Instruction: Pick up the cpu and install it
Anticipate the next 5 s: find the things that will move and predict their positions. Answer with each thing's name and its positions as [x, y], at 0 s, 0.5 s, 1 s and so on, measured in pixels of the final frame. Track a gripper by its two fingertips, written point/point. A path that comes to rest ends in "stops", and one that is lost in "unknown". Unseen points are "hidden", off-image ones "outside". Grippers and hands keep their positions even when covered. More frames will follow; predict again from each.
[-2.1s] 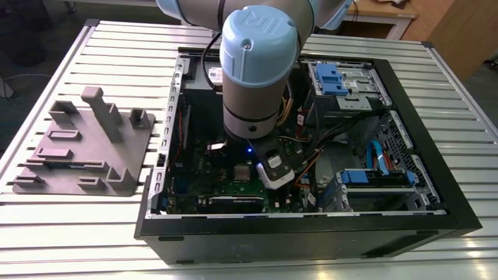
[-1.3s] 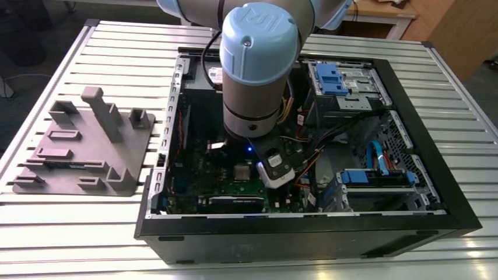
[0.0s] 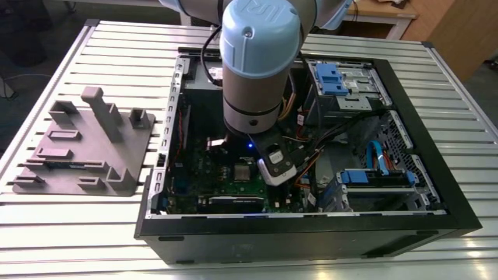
gripper: [259, 173]/[237, 174] [255, 174]/[240, 174] [250, 174]/[246, 174] stops

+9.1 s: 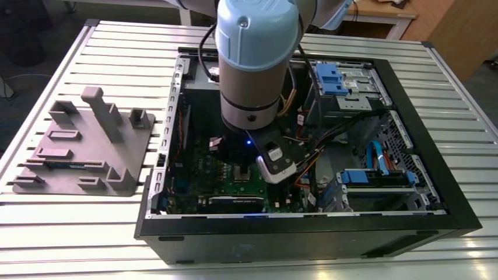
gripper: [247, 172]/[247, 172] [248, 170]/[248, 170] [248, 168]/[248, 168] [248, 168]/[248, 168] [248, 168]/[248, 168] [248, 168]/[248, 168] [249, 168]/[249, 168] [250, 167]/[250, 167] [252, 166]/[252, 166] [255, 165]/[255, 165] [258, 164]/[258, 164]

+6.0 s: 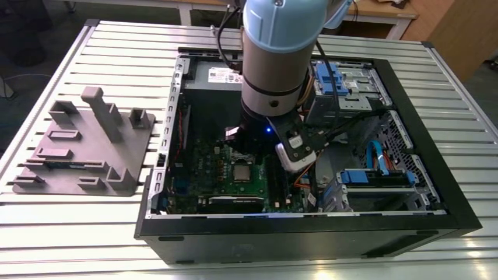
gripper: [261, 163]/[261, 163] [261, 164]/[261, 164] [262, 164]/[262, 164] [264, 163]/[264, 163] [265, 162]/[265, 162] [265, 159]/[265, 159] [265, 156]/[265, 156] [265, 154]/[265, 154] stops

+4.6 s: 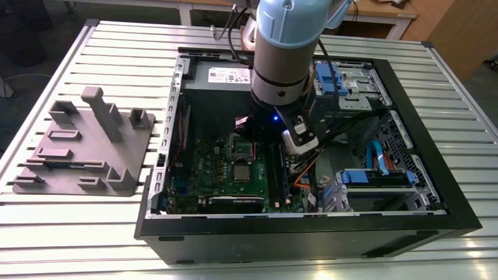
gripper: [267, 152]/[267, 152] [267, 152]/[267, 152] [266, 151]/[266, 151] [266, 149]/[266, 149] [267, 147]/[267, 148] [267, 145]/[267, 145] [267, 143]/[267, 143] stops

